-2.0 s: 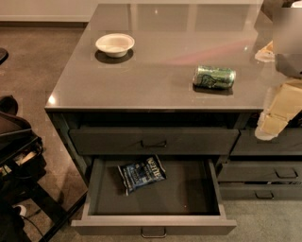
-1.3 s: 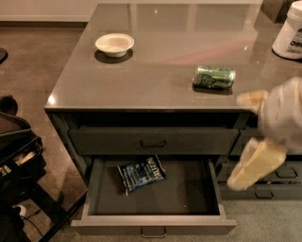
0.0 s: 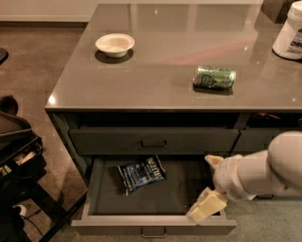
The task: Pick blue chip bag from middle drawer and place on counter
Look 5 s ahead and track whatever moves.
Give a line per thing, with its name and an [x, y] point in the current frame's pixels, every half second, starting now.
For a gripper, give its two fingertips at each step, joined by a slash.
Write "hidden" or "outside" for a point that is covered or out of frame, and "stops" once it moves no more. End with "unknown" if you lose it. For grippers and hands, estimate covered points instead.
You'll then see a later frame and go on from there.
robot gripper: [190, 217]/[207, 158] [172, 230]/[194, 180] [165, 224]/[190, 181] [154, 212]/[181, 176] [143, 201]/[173, 172] [142, 202]/[172, 173] [136, 196]/[166, 168] [130, 191]/[160, 164] [125, 191]/[155, 167] [122, 189]/[152, 166] [123, 184]/[149, 167]

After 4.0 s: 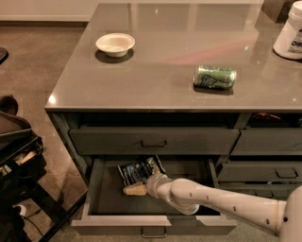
blue chip bag: [142, 174] [142, 174] [142, 174] [136, 178] [134, 179] stops
robot gripper: [125, 191]/[155, 167] [122, 189]/[152, 166] [123, 184]/[149, 167] [130, 178]/[140, 170] [131, 177]/[136, 172] [129, 179]/[139, 168] [126, 183]/[151, 158] [124, 187]/[152, 157] [120, 193]/[144, 158] [117, 197]/[142, 164] [115, 199]/[141, 169]

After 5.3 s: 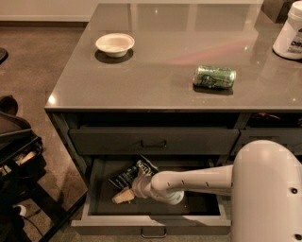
blue chip bag: [134, 179] [131, 179] [130, 179] [128, 180] [128, 180] [137, 188] [146, 199] [151, 199] [148, 185] [141, 170] [125, 151]
robot gripper: [114, 201]/[141, 170] [118, 193]/[137, 171] [119, 190]/[135, 172] [119, 189]/[134, 172] [120, 189]/[133, 173] [131, 194]/[144, 182] [139, 204]/[154, 193] [145, 205]/[161, 190] [142, 192]/[158, 175] [134, 178]/[150, 158] [119, 162]/[130, 139]

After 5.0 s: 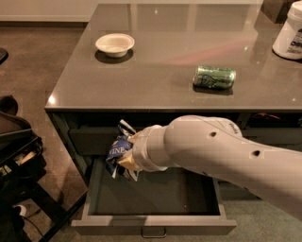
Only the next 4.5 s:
blue chip bag: [125, 151] [123, 141] [119, 111] [120, 85] [129, 71] [139, 58] [152, 59] [155, 67] [155, 67] [155, 72]
robot gripper: [119, 162]/[130, 139] [117, 152]/[128, 128] [113, 120]/[123, 98] [114, 93]/[122, 73] [123, 79]/[131, 60] [133, 64]/[140, 46] [147, 65]/[153, 47] [152, 73]/[158, 55] [151, 73]/[157, 54] [149, 75]/[156, 53]

